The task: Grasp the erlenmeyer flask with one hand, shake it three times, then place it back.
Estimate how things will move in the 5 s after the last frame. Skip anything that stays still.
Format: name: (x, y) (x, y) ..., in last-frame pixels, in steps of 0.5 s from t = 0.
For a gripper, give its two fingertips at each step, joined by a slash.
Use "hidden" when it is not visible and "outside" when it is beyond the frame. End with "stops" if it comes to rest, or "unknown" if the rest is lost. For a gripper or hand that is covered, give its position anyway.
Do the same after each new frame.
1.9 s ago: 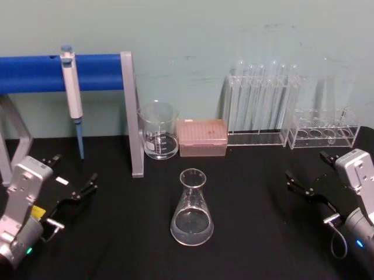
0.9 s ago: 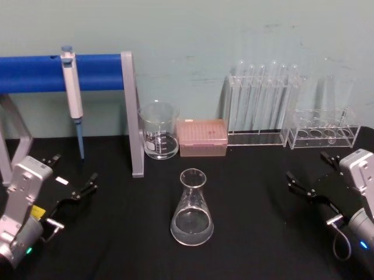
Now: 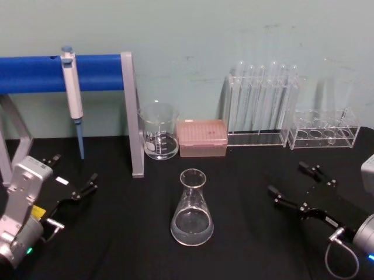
robot's right gripper: (270, 189)/(298, 166) (245, 201)/(270, 173) (222, 206)/(243, 177) (205, 203)/(224, 174) (194, 201)/(212, 171) (187, 199)/(204, 170) (183, 198)/(199, 169) (180, 199)/(196, 170) (180, 200)/(195, 170) (180, 199)/(195, 171) (183, 192)/(191, 176)

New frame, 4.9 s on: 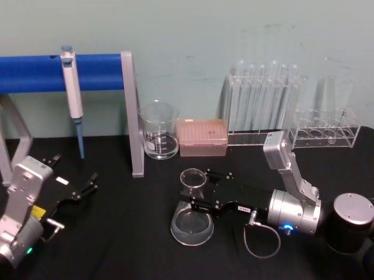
glass erlenmeyer flask: (192, 211) (193, 209) (196, 203) (207, 190) (221, 175) (233, 166) (235, 165) (225, 172) (209, 184) (192, 196) (195, 191)
robot's right gripper: (182, 193)/(192, 175) (184, 191)/(191, 178) (187, 185)/(195, 172) (200, 165)/(209, 153) (216, 152)/(228, 142) (231, 141)/(244, 132) (232, 141)/(245, 133) (213, 153)/(225, 142) (189, 172)/(199, 158) (178, 181)/(188, 167) (182, 173)/(192, 160)

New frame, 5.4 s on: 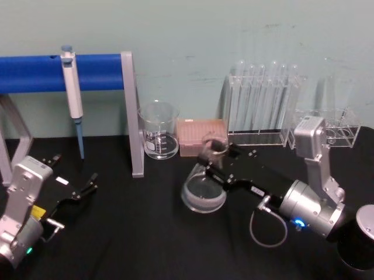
glass erlenmeyer flask: (207, 176) (257, 153) (280, 149) (265, 153) (227, 166) (201, 180) (196, 183) (214, 170) (250, 154) (270, 149) (262, 150)
robot's right gripper: (205, 152)/(217, 141) (258, 129)/(272, 123) (280, 125)/(296, 119) (258, 130)/(273, 123) (218, 145)/(231, 136) (189, 161)/(200, 149) (185, 164)/(196, 152) (207, 146)/(220, 136) (250, 129)/(264, 122) (278, 123)/(293, 117) (268, 125)/(282, 118)

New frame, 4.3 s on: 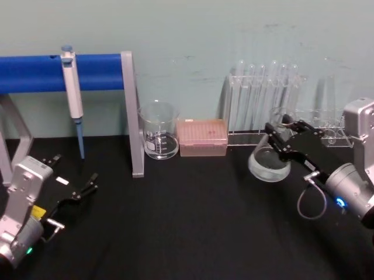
glass erlenmeyer flask: (273, 148) (265, 149) (257, 150) (226, 161) (216, 165) (211, 168) (209, 168) (208, 168) (208, 168) (207, 170) (207, 177)
robot's right gripper: (272, 125)/(286, 118) (275, 124)/(289, 118) (250, 128)/(264, 121) (217, 140)/(229, 130) (204, 146)/(216, 136) (203, 147)/(215, 137) (202, 146)/(214, 136) (202, 146)/(213, 136) (201, 146)/(213, 136) (200, 148)/(212, 138) (199, 154)/(211, 143)

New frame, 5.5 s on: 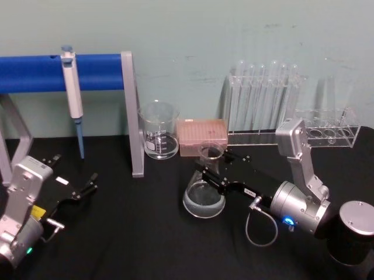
glass erlenmeyer flask: (206, 183) (205, 190) (204, 192) (204, 194) stops
robot's right gripper: (198, 162)/(209, 152) (196, 169)/(206, 159) (195, 172)/(205, 162) (194, 174)/(205, 164) (195, 175)/(205, 165) (195, 175)/(205, 165) (193, 177)/(207, 163) (189, 182)/(212, 159) (189, 182)/(212, 159) (196, 184)/(219, 160) (222, 182)/(246, 160)

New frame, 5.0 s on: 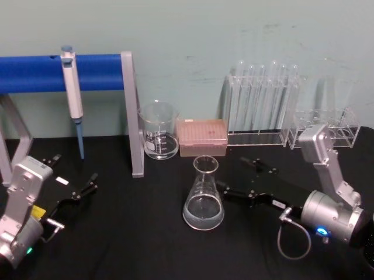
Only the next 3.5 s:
robot's right gripper: (222, 182)/(246, 160) (256, 155)/(286, 140) (271, 149)/(303, 139) (274, 157)/(307, 150) (272, 160)/(305, 153) stops

